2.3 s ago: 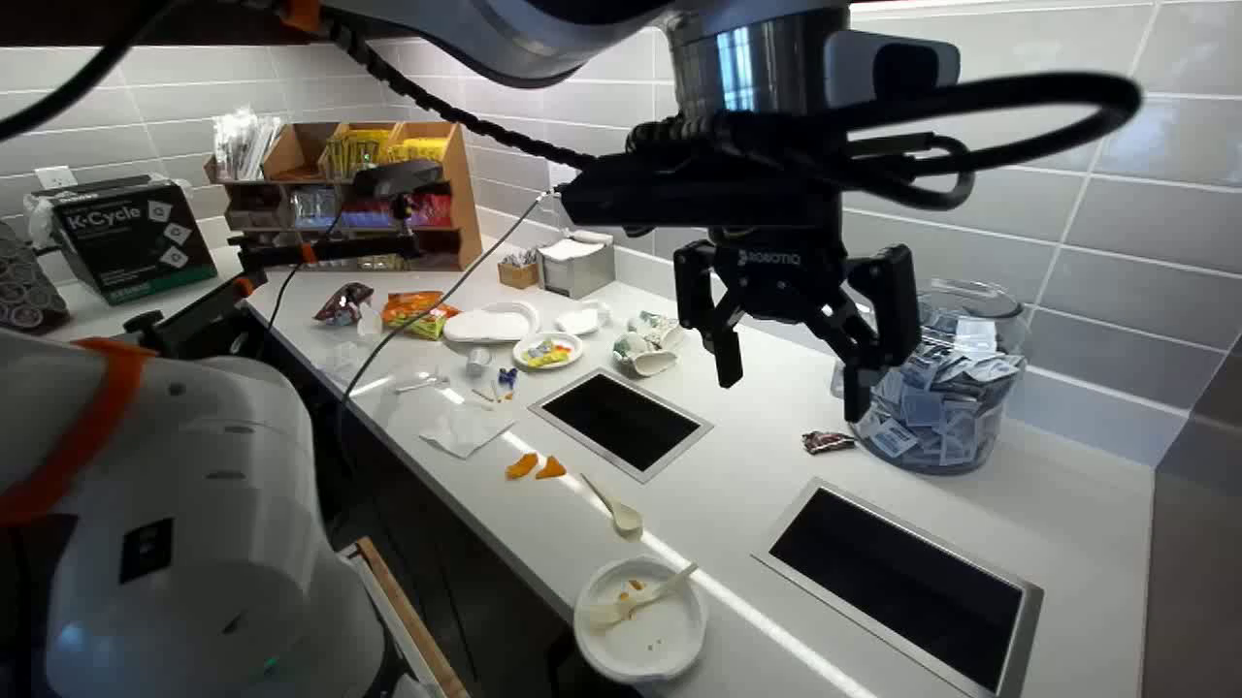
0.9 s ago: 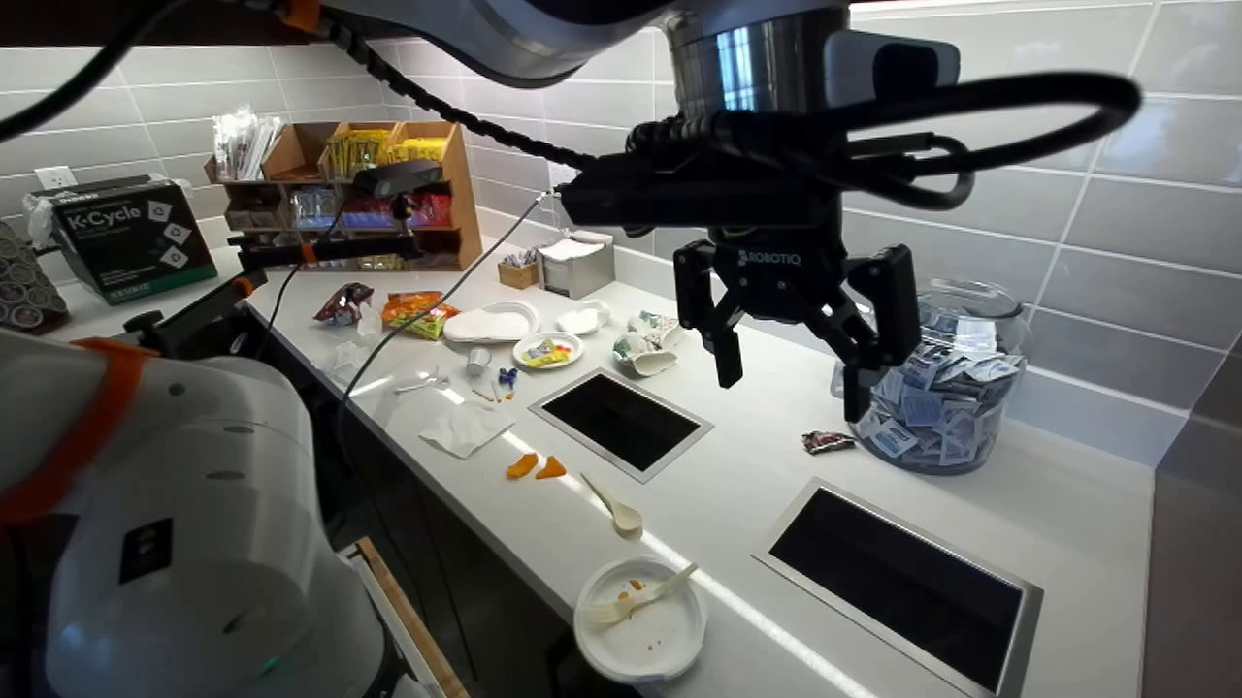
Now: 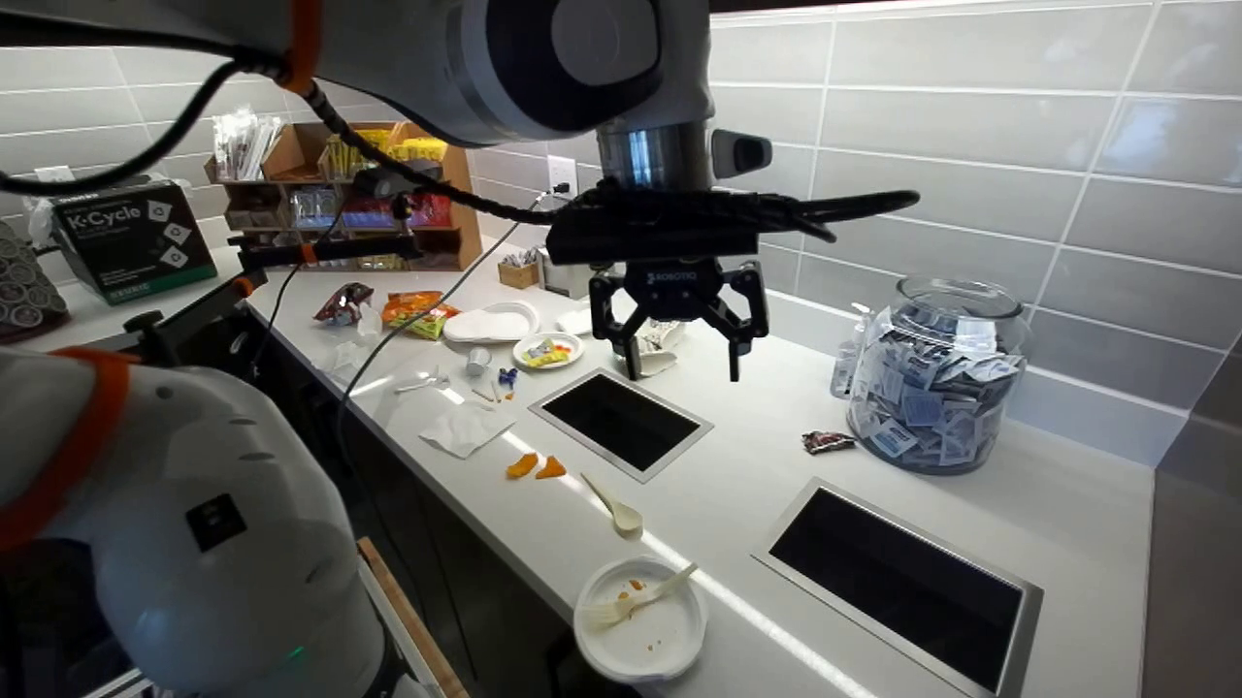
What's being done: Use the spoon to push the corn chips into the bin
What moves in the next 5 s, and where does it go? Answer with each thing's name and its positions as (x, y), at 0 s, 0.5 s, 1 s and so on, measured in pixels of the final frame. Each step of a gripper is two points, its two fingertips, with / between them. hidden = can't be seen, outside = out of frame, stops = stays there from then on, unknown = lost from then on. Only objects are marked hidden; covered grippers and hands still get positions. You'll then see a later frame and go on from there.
gripper: (736, 377)/(644, 378) (647, 395)/(568, 397) (643, 394)/(565, 396) (626, 408)/(551, 409) (621, 400)/(558, 412) (598, 424)/(544, 439) (584, 447)/(533, 463) (599, 440)/(549, 460) (613, 457)/(562, 477) (609, 473)/(559, 493) (602, 478)/(553, 499)

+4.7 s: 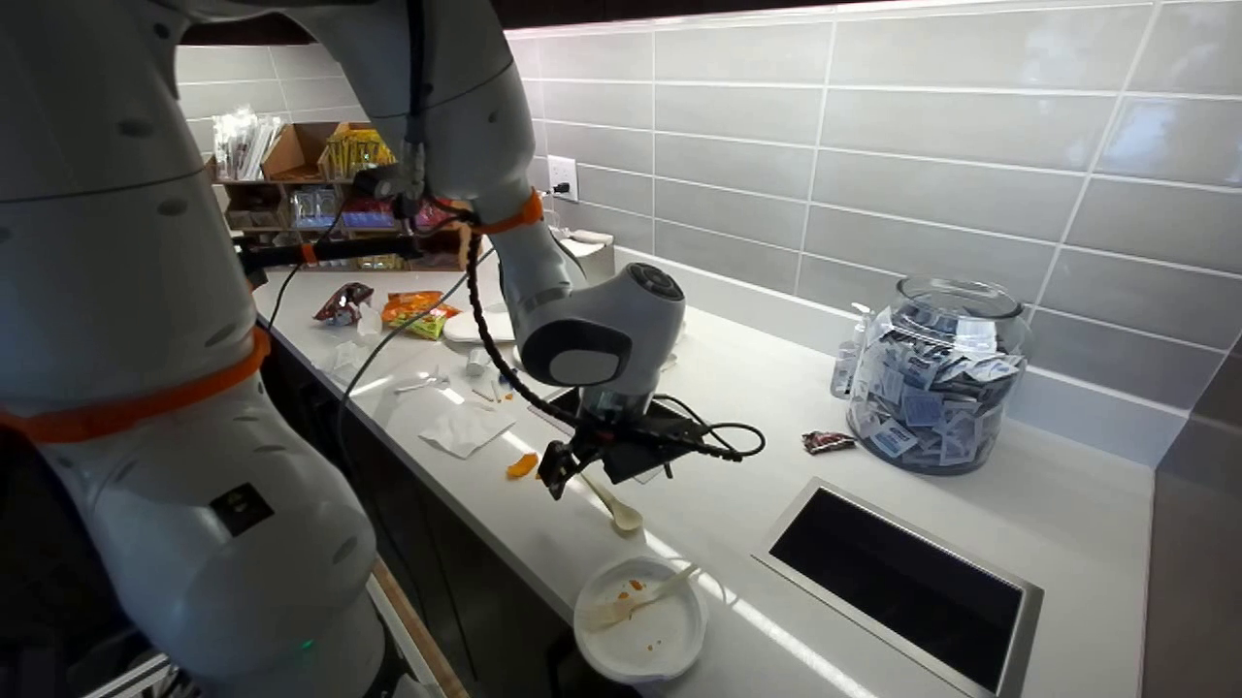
cream plastic spoon: (615, 508) (615, 508) (615, 508) (615, 508) (615, 508) (611, 506) (588, 498) (548, 481) (499, 457) (491, 454) (489, 456)
gripper: (605, 474)/(556, 494) (612, 477)/(564, 499) (620, 474)/(574, 497) (622, 477)/(578, 499) (617, 485)/(582, 502) (603, 493)/(596, 496) (584, 485)/(577, 488) (532, 466)/(526, 469) (486, 446)/(480, 448) stops

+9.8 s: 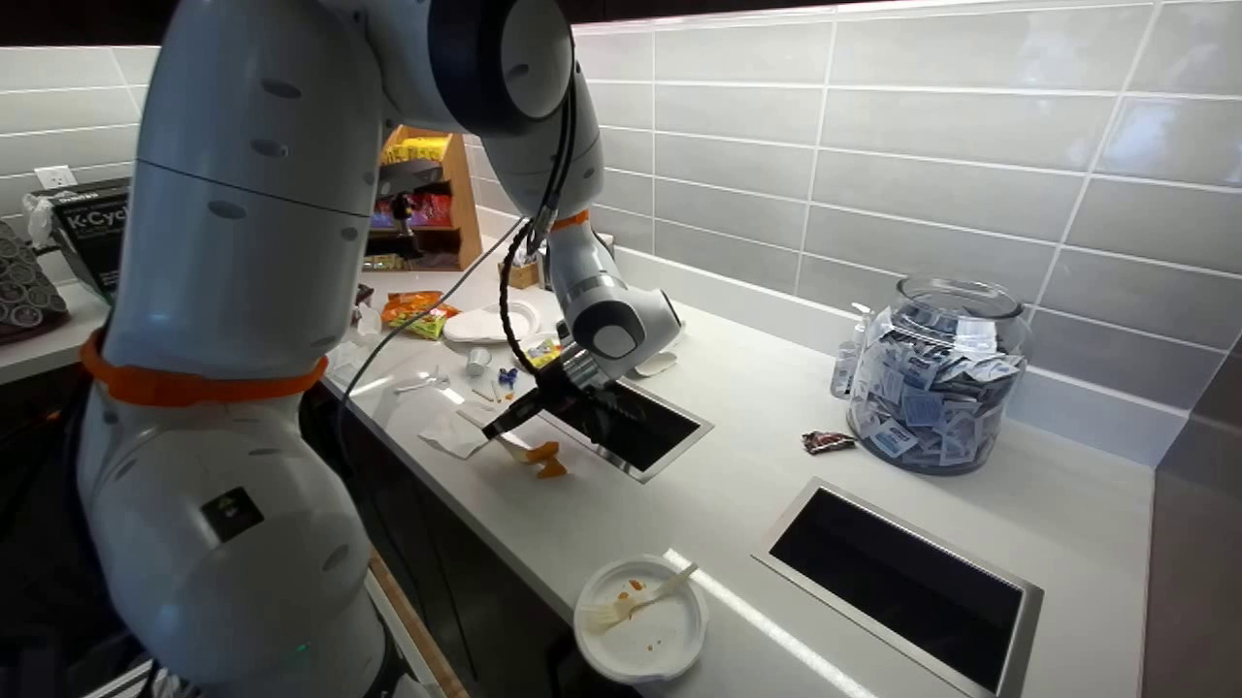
cream plastic spoon: (503, 440) (517, 436) (532, 432) (543, 430) (555, 428) (559, 427) (535, 437) (525, 456) stops
oblong orange corn chip: (543, 452) (558, 448) (571, 442) hidden hidden hidden hidden hidden hidden hidden hidden
gripper: (489, 433)/(486, 436) (506, 429)/(503, 432) (520, 426)/(518, 429) (540, 424)/(538, 427) (553, 421)/(551, 424) (546, 422)/(543, 425) (520, 428)/(516, 431) (512, 451)/(507, 455) stops

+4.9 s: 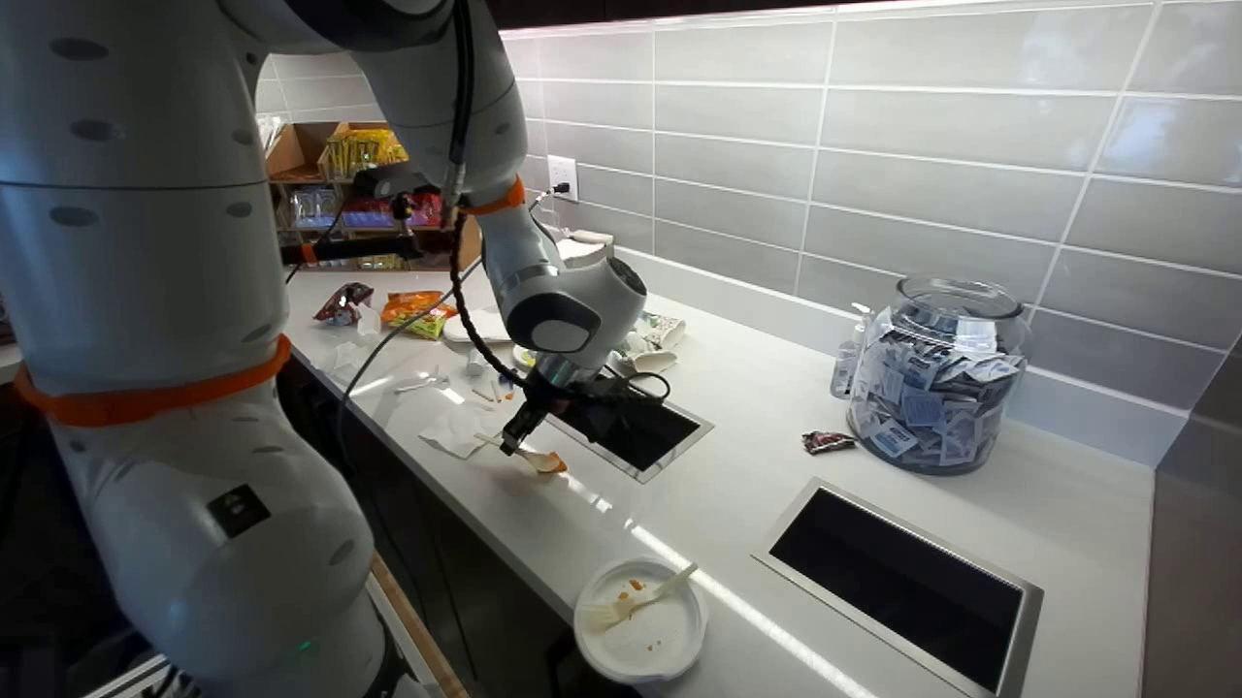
cream plastic spoon: (520, 454) (510, 455) (500, 457) (495, 458) (501, 461) (511, 457) (522, 450) (520, 448) (511, 453) (514, 454) (526, 451)
gripper: (510, 447)/(506, 451) (502, 448)/(497, 452) (482, 451)/(477, 454) (484, 452)/(480, 455) (489, 456)/(485, 459) (498, 450)/(495, 453) (511, 444)/(508, 447) (506, 444)/(504, 447) (497, 450)/(494, 453) (499, 453)/(496, 456) (510, 450)/(508, 453)

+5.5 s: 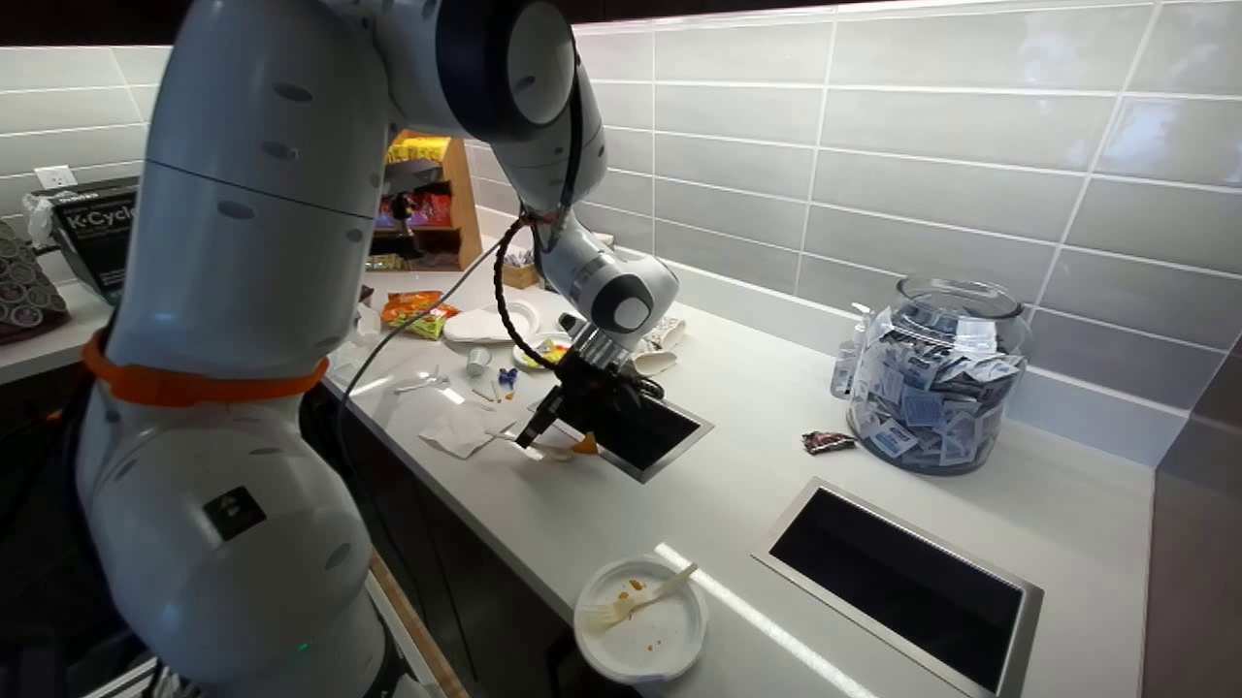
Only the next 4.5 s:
cream plastic spoon: (540, 448) (555, 439) (567, 430) (571, 422) (571, 414) (569, 411) (598, 400) (643, 396) (686, 412) (700, 444)
gripper: (523, 443)/(522, 446) (539, 434)/(538, 437) (553, 428)/(552, 430) (553, 421)/(552, 424) (554, 412)/(551, 416) (554, 409)/(550, 413) (582, 397)/(578, 401) (628, 384)/(622, 387) (688, 400)/(680, 401) (708, 441)/(699, 440)

